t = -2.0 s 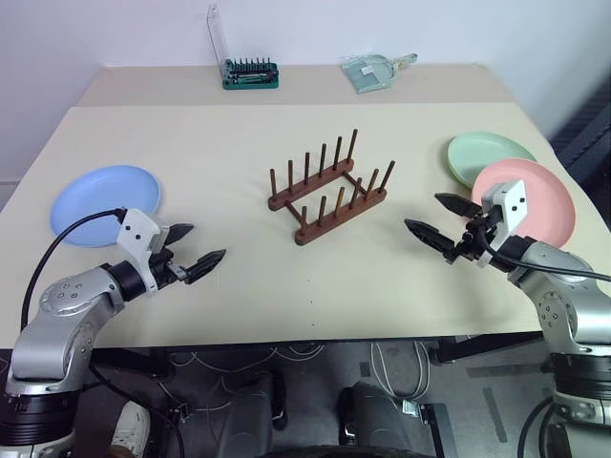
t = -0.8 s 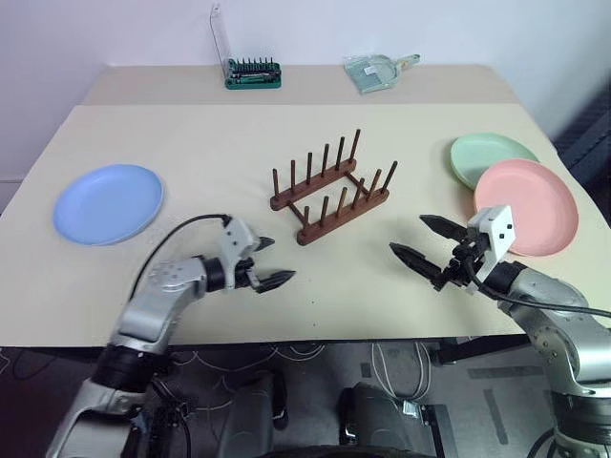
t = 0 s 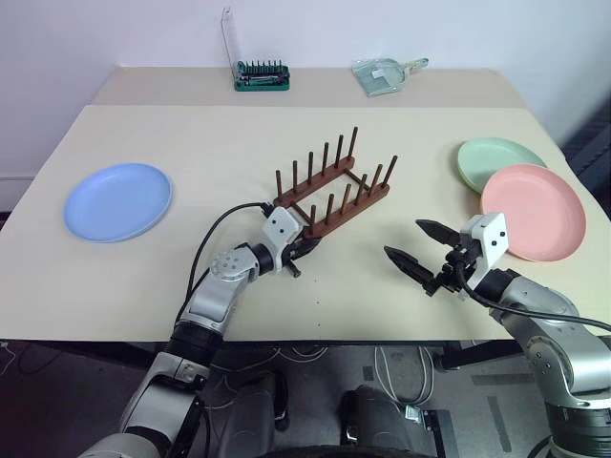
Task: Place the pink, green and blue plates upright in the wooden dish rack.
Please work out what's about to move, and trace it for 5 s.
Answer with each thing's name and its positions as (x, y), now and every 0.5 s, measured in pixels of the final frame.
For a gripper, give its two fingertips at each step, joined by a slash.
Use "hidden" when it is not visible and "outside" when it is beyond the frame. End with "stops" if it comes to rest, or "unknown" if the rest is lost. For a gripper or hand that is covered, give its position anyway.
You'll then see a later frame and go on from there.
wooden dish rack: (333, 191) (350, 221) (362, 224) (360, 225) (358, 224) stops
pink plate: (533, 212) (533, 212) (533, 212) (528, 210) (525, 208) (523, 207) (523, 207) (523, 207) (523, 207) (532, 215) (527, 69)
left gripper: (305, 227)/(322, 239) (306, 249)/(314, 264) (313, 248)/(321, 265) (309, 246)/(315, 279) (303, 281)/(304, 284) (314, 263)/(316, 266) (312, 256)/(314, 259) (312, 276)/(313, 279) (316, 259)/(317, 261) stops
right gripper: (415, 221)/(384, 247) (422, 255)/(391, 281) (426, 254)/(393, 280) (419, 252)/(392, 275) (405, 273)/(403, 276) (395, 257)/(393, 260) (396, 253)/(393, 256) (479, 237)/(446, 264) (497, 233)/(468, 247) (496, 241)/(491, 248) (489, 124)/(477, 131)

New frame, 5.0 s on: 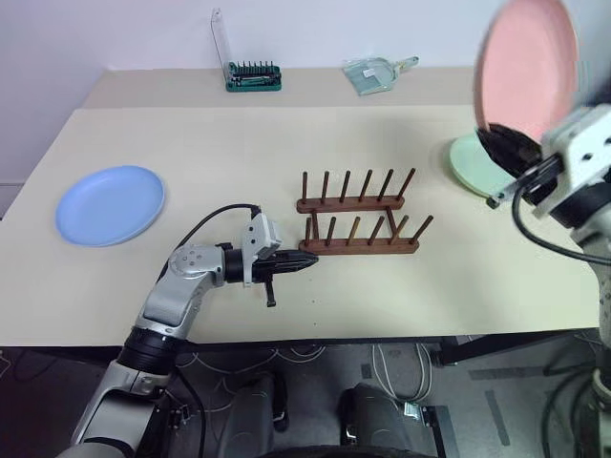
pink plate: (527, 69) (468, 112) (420, 151) (422, 166) (426, 178) (425, 181) stops
green plate: (495, 166) (498, 166) (497, 166) (497, 166) (497, 166) (497, 165) (497, 164) (532, 178) (590, 201) (604, 228) (607, 230)
right gripper: (489, 124)/(477, 131) (461, 145)/(451, 150) (440, 164)/(431, 168) (451, 164)/(441, 168) (462, 159)/(453, 165) (475, 173)/(459, 184) (488, 186)/(466, 202) (502, 192)/(482, 204) (521, 203)/(500, 211) (518, 203)/(487, 220) (513, 196)/(473, 225)

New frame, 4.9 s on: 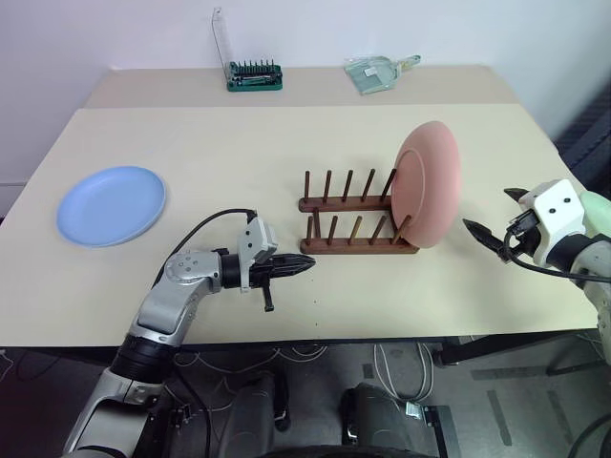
green plate: (607, 229) (607, 232) (607, 233) (607, 232) (587, 80) (447, 30) (381, 73) (373, 122) (372, 145) (371, 161) (373, 184)
left gripper: (315, 260)/(316, 263) (315, 263)/(316, 265) (314, 264)/(315, 266) (310, 264)/(311, 267) (301, 253)/(302, 256) (294, 239)/(295, 242) (290, 227)/(291, 229) stops
right gripper: (504, 190)/(463, 219) (551, 222)/(514, 246) (570, 235)/(543, 253) (567, 235)/(559, 240) (555, 120)/(546, 126) (450, 68)/(440, 79) (404, 77)/(395, 82) (396, 111)/(389, 114) (393, 129)/(387, 132) (391, 142)/(386, 145) (395, 141)/(383, 140)

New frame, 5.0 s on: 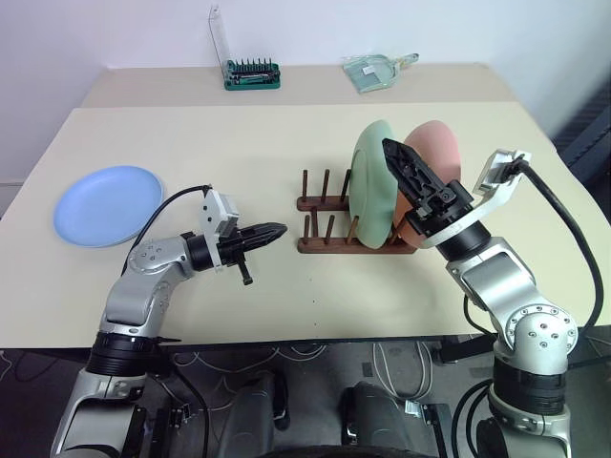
wooden dish rack: (357, 219) (359, 219) (355, 218) (346, 211) stops
pink plate: (425, 184) (426, 184) (422, 184) (408, 178) stops
green plate: (373, 184) (375, 184) (370, 182) (359, 175) (359, 175) (359, 175) (359, 175) (363, 175) (368, 176) (375, 177) (379, 178)
blue plate: (109, 206) (110, 205) (106, 204) (106, 204) (107, 203) (109, 199) (112, 195) (169, 158) (245, 97) (306, 48) (292, 48)
left gripper: (286, 227)/(287, 230) (284, 227)/(285, 230) (188, 157)/(225, 177) (41, 197)/(78, 187) (47, 213)/(81, 202) (53, 216)/(75, 213) (59, 220)/(69, 223) (104, 163)/(111, 165) (173, 86)/(179, 87) (228, 25)/(232, 25) (208, 29)/(225, 21)
right gripper: (395, 141)/(383, 140) (405, 127)/(386, 123) (353, 125)/(323, 177) (331, 131)/(307, 186) (339, 135)/(316, 196) (333, 145)/(315, 208) (328, 155)/(313, 219) (321, 142)/(311, 204) (310, 119)/(305, 179) (299, 107)/(299, 155) (288, 123)/(290, 138)

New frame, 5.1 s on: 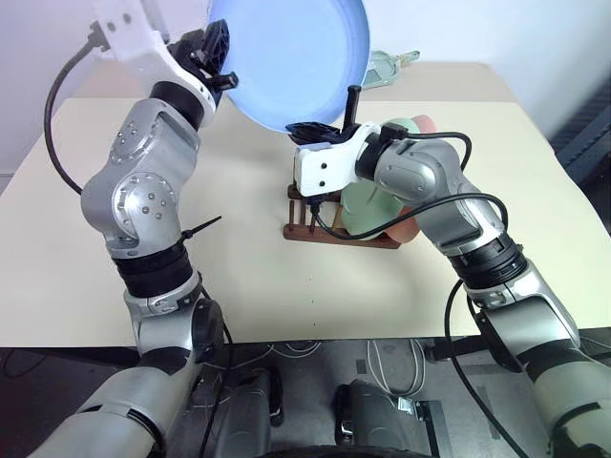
green plate: (379, 178) (380, 178) (377, 178) (376, 178) (375, 178) (375, 178) (376, 178) (378, 178) (375, 178) (381, 179) (358, 180)
blue plate: (288, 48) (264, 5) (269, 46) (286, 101) (295, 135) (301, 160) (303, 170) stops
left gripper: (203, 31)/(223, 20) (61, 67)/(92, 50) (144, 140)/(172, 141) (221, 197)/(242, 213) (237, 212)/(255, 230) (238, 214)/(256, 232) (241, 214)/(259, 233) (244, 215)/(263, 234) (259, 226)/(274, 248) stops
right gripper: (285, 126)/(288, 135) (248, 83)/(244, 92) (260, 78)/(254, 86) (281, 99)/(275, 103) (292, 115)/(286, 118) (289, 111)/(276, 114) (308, 107)/(285, 115) (337, 99)/(302, 118) (403, 214)/(401, 219) (405, 206)/(403, 210) (374, 193)/(372, 198)

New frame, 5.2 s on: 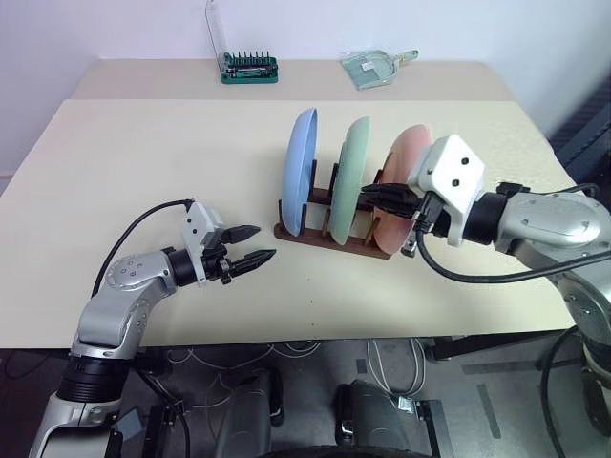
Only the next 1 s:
left gripper: (261, 229)/(277, 251) (242, 222)/(259, 242) (228, 218)/(245, 236)
right gripper: (362, 188)/(360, 194) (424, 199)/(421, 204) (456, 217)/(453, 221)

